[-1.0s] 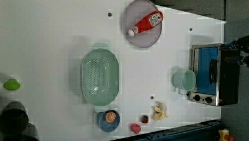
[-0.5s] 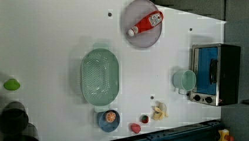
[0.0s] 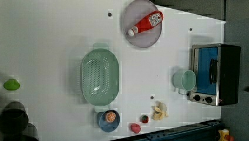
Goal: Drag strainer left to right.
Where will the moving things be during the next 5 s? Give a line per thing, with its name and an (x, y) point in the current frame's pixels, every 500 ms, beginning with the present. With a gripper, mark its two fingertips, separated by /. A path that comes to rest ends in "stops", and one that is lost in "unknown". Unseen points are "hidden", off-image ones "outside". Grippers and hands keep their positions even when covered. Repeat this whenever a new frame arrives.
green oval strainer: (100, 77) (100, 77) (100, 77) (100, 77) (102, 77) (105, 78) (122, 78) (137, 75) (148, 74) (161, 74) (167, 76)
black robot gripper: outside (148, 78)/(166, 93) (130, 76)/(143, 92) (113, 73)/(120, 92) (106, 71)/(110, 90) (111, 69)/(114, 88) (128, 70)/(130, 88) (141, 69)/(142, 85) (152, 67)/(153, 83) (164, 68)/(164, 83) (170, 70)/(170, 85)

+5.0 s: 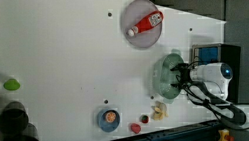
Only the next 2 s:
black robot gripper: (170, 70)/(171, 85) (171, 69)/(176, 84) (198, 67)/(206, 85) (235, 69)/(242, 86) (245, 72)/(248, 89)

